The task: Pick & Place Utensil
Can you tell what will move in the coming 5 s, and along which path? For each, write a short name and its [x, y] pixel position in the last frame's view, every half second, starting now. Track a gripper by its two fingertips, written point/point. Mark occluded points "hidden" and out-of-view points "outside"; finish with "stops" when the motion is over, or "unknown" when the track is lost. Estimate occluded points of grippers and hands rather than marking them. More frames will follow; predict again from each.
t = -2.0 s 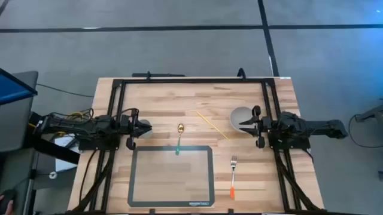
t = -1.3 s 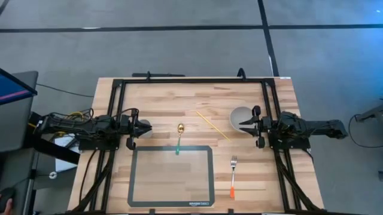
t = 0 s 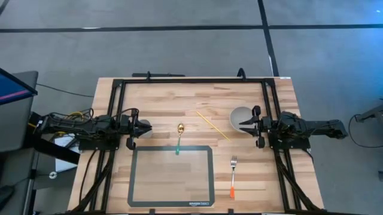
robot's left gripper: [152, 127]/[152, 129] [152, 127]/[152, 129] [152, 127]/[152, 129] [152, 127]/[152, 129] [152, 127]/[152, 129] [152, 127]/[152, 129] [152, 125]/[152, 127] [152, 124]/[152, 126] [151, 117]/[151, 124] [156, 115]/[157, 121] [156, 116]/[157, 121]
robot's right gripper: [239, 128]/[239, 124] [239, 128]/[239, 124] [239, 128]/[239, 124] [239, 128]/[239, 124] [239, 128]/[239, 124] [240, 128]/[239, 124] [242, 125]/[241, 121] [244, 109]/[245, 106] [244, 109]/[244, 106] [224, 115]/[225, 111] [222, 119]/[223, 115]

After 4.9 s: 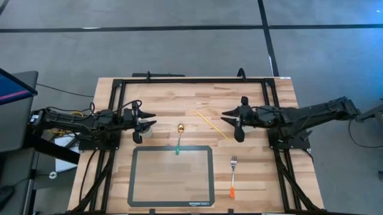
gray bowl: [243, 119] [243, 119] [243, 119] [242, 118] [212, 124] [180, 150] [169, 168] [171, 172] [172, 175] stops
robot's right gripper: [221, 118]/[222, 114] [227, 126]/[229, 124] [227, 125]/[231, 121] [229, 125]/[231, 123] [211, 129]/[211, 129] [184, 174]/[183, 174] [173, 190]/[173, 189] [179, 191]/[178, 190] [175, 195]/[173, 190] [178, 193]/[177, 187] [199, 175]/[199, 171]

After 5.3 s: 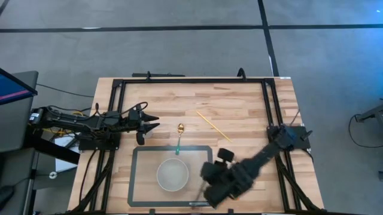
fork with orange handle: [233, 177] [233, 177] [233, 177] [233, 177] [233, 177] [233, 177] [234, 177] [230, 178] [201, 180] [185, 179] [181, 182]
robot's right gripper: [210, 173]/[211, 169] [217, 182]/[219, 179] [229, 148]/[232, 145] [229, 180]/[232, 178] [231, 179]/[235, 179] [232, 179]/[235, 178] [233, 178]/[236, 178] [232, 178]/[232, 178] [205, 182]/[205, 182] [184, 179]/[184, 179] [179, 189]/[179, 189]

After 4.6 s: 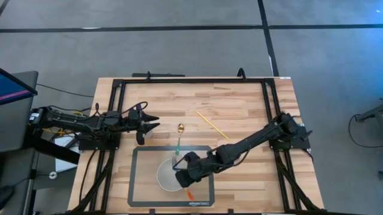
robot's left gripper: [159, 119]/[160, 124] [160, 120]/[160, 125] [160, 129]/[159, 133] [158, 159]/[157, 160] [163, 167]/[163, 167] [166, 166]/[166, 166] [166, 166]/[166, 166] [166, 166]/[166, 166] [166, 166]/[166, 166] [164, 165]/[164, 166] [162, 164]/[162, 164]
robot's right gripper: [182, 182]/[182, 182] [179, 188]/[180, 188] [180, 183]/[180, 183] [178, 178]/[178, 178] [180, 184]/[181, 183] [180, 184]/[181, 184] [180, 182]/[181, 181] [179, 179]/[181, 179] [171, 179]/[173, 178] [184, 155]/[186, 154] [178, 141]/[180, 140]

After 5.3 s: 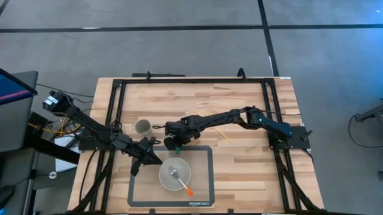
gold spoon with green handle: [179, 139] [179, 139] [179, 139] [179, 139] [179, 139] [179, 138] [180, 137] [179, 140] [186, 157] [184, 177] [179, 177]
robot's left gripper: [162, 164]/[162, 164] [162, 163]/[162, 164] [162, 164]/[162, 164] [162, 164]/[162, 164] [162, 163]/[162, 164] [162, 163]/[162, 163] [162, 163]/[162, 163] [162, 163]/[162, 164] [161, 166]/[161, 166] [157, 172]/[157, 172] [159, 170]/[159, 170]
robot's right gripper: [178, 144]/[180, 143] [184, 136]/[186, 135] [173, 131]/[174, 131] [174, 131]/[176, 130] [174, 132]/[176, 131] [177, 135]/[179, 134] [176, 134]/[176, 134] [173, 133]/[173, 133] [183, 155]/[183, 155] [179, 178]/[179, 178] [177, 174]/[177, 174]

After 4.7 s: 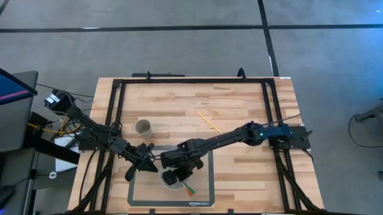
gold spoon with green handle: [182, 182] [177, 174] [177, 175] [177, 178] stops
robot's left gripper: [157, 172]/[157, 172] [158, 170]/[158, 170] [158, 171]/[158, 171] [157, 173]/[157, 173] [157, 173]/[157, 173] [157, 173]/[157, 173] [158, 171]/[158, 171] [159, 163]/[158, 165] [155, 143]/[153, 148] [158, 129]/[157, 134] [156, 124]/[157, 129]
robot's right gripper: [181, 181]/[181, 181] [174, 171]/[174, 171] [175, 174]/[175, 174] [175, 178]/[175, 178] [174, 178]/[177, 177] [171, 178]/[174, 177] [172, 169]/[175, 167] [177, 163]/[176, 159] [194, 160]/[193, 155] [217, 143]/[217, 138] [223, 145]/[222, 140]

